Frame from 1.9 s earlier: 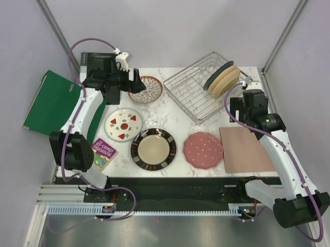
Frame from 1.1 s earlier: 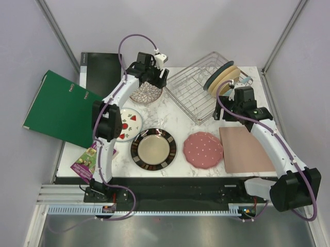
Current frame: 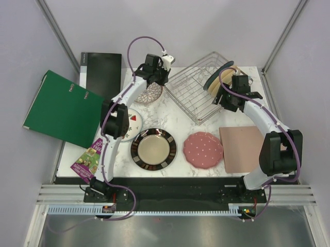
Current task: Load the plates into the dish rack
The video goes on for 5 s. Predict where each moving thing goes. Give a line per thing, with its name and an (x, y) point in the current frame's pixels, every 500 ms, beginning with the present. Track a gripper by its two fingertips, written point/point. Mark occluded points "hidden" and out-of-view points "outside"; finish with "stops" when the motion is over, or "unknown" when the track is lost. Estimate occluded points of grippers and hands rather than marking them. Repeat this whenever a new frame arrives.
robot's left gripper: (168, 81)/(168, 81) (168, 88)/(168, 88) (168, 92)/(168, 92) (167, 97)/(167, 97) (170, 101)/(170, 101) (177, 104)/(183, 107) (178, 101)/(189, 107) (170, 127)/(179, 132) (179, 136)/(186, 139) (184, 140)/(192, 142) (186, 141)/(190, 143)
robot's right gripper: (213, 103)/(225, 107) (222, 107)/(225, 108) (226, 110)/(229, 110) (228, 108)/(228, 108) (231, 103)/(231, 103) (237, 95)/(237, 95) (233, 88)/(241, 88) (227, 100)/(241, 99) (212, 129)/(222, 128) (220, 126)/(231, 126) (223, 141)/(230, 139)

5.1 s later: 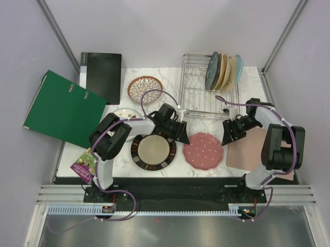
pink polka-dot plate: (203, 151) (203, 155) (202, 156) (200, 155) (198, 157) (197, 158) (197, 156) (202, 148) (202, 96) (208, 65) (207, 59)
robot's left gripper: (186, 142)/(189, 143) (189, 144)/(189, 144) (188, 143)/(188, 143) (188, 140)/(188, 140) (187, 141)/(187, 141) (187, 141)/(187, 141) (187, 141)/(187, 141) (184, 125)/(188, 129) (157, 84)/(157, 84) (167, 97)/(167, 97) (180, 105)/(180, 105)
robot's right gripper: (222, 144)/(228, 141) (221, 147)/(225, 143) (220, 148)/(223, 144) (216, 151)/(218, 146) (210, 152)/(211, 149) (206, 153)/(207, 149) (207, 151)/(207, 151) (214, 142)/(214, 140) (219, 92)/(220, 90) (223, 68)/(225, 68) (220, 64)/(223, 64)

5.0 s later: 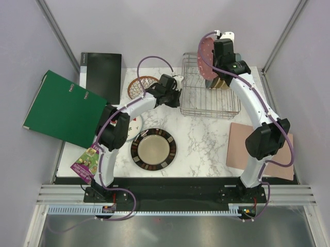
pink polka-dot plate: (207, 59) (210, 57) (210, 63) (209, 63) (208, 67) (208, 67) (209, 67) (210, 67) (209, 69) (209, 71) (209, 72)
robot's left gripper: (180, 105)/(180, 105) (183, 106)/(183, 106) (157, 99)/(172, 105) (146, 103)/(161, 108) (143, 103)/(158, 109) (143, 104)/(158, 110) (144, 105)/(159, 110) (145, 106)/(160, 111) (143, 110)/(159, 115) (139, 109)/(155, 113) (125, 116)/(141, 116)
robot's right gripper: (220, 64)/(223, 64) (223, 63)/(226, 63) (214, 67)/(217, 67) (217, 63)/(219, 63) (212, 66)/(215, 66) (213, 66)/(215, 66) (213, 66)/(215, 65) (216, 65)/(218, 65) (211, 69)/(213, 68) (207, 75)/(211, 75) (199, 80)/(210, 78)

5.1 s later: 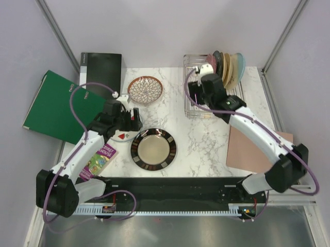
dark-rimmed cream plate: (154, 149) (154, 149) (155, 149) (162, 149) (164, 149) (164, 148) (170, 143) (181, 103) (194, 57) (203, 53) (205, 56)
robot's left gripper: (128, 124)/(141, 124) (131, 144)/(140, 141) (133, 151)/(138, 149) (144, 149)/(144, 149) (145, 149)/(145, 149) (146, 149)/(146, 149) (144, 139)/(150, 139) (130, 106)/(138, 107) (132, 110)/(139, 110) (132, 115)/(139, 115) (132, 116)/(139, 116)
robot's right gripper: (192, 96)/(205, 93) (184, 149)/(193, 146) (176, 149)/(184, 149) (174, 146)/(181, 147) (177, 146)/(181, 147) (178, 146)/(179, 146) (183, 143)/(183, 143) (190, 99)/(190, 99) (211, 49)/(211, 49) (207, 53)/(207, 53) (210, 55)/(210, 55)

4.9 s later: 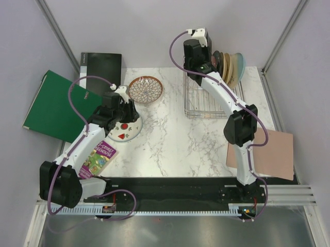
dark-rimmed cream plate: (206, 54) (204, 63) (203, 67) stops
white watermelon-pattern plate: (124, 125) (124, 125) (124, 125) (124, 125) (132, 128) (151, 137) (152, 138) (152, 138) (156, 138) (160, 141) (165, 145)
robot's left gripper: (132, 115)/(139, 115) (131, 117)/(138, 116) (129, 117)/(138, 117) (133, 127)/(133, 127) (144, 131)/(144, 131) (168, 139)/(168, 139) (123, 120)/(136, 120) (129, 132)/(138, 131) (140, 135)/(140, 135) (141, 137)/(141, 137) (148, 143)/(148, 143)
robot's right gripper: (211, 53)/(211, 53) (209, 61)/(209, 61) (204, 67)/(210, 66) (190, 73)/(207, 68) (184, 137)/(198, 133) (189, 148)/(200, 147) (179, 145)/(188, 147) (169, 142)/(177, 145) (166, 139)/(174, 143) (170, 142)/(174, 143) (179, 145)/(183, 148)

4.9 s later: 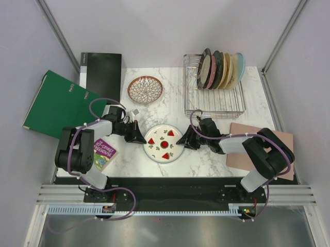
white watermelon-pattern plate: (164, 144) (169, 152) (168, 151) (169, 151) (174, 131) (190, 72) (199, 54) (199, 63) (200, 68) stops
brown-rimmed floral plate: (145, 90) (145, 90) (145, 90) (145, 90) (145, 90) (145, 90) (145, 90) (145, 90) (145, 90) (146, 90) (152, 113)
robot's left gripper: (146, 143)/(146, 143) (151, 151)/(151, 151) (152, 146)/(152, 146) (151, 144)/(151, 144) (143, 122)/(153, 123) (116, 109)/(132, 111) (116, 111)/(132, 113) (116, 111)/(132, 113) (133, 99)/(137, 100) (146, 98)/(146, 98) (154, 113)/(154, 113)
robot's right gripper: (177, 144)/(181, 146) (181, 145)/(187, 149) (181, 147)/(184, 149) (180, 149)/(180, 149) (188, 134)/(188, 134) (208, 56)/(209, 56) (207, 50)/(208, 50) (207, 57)/(208, 57) (198, 65)/(208, 64) (189, 67)/(204, 63) (185, 112)/(199, 108)

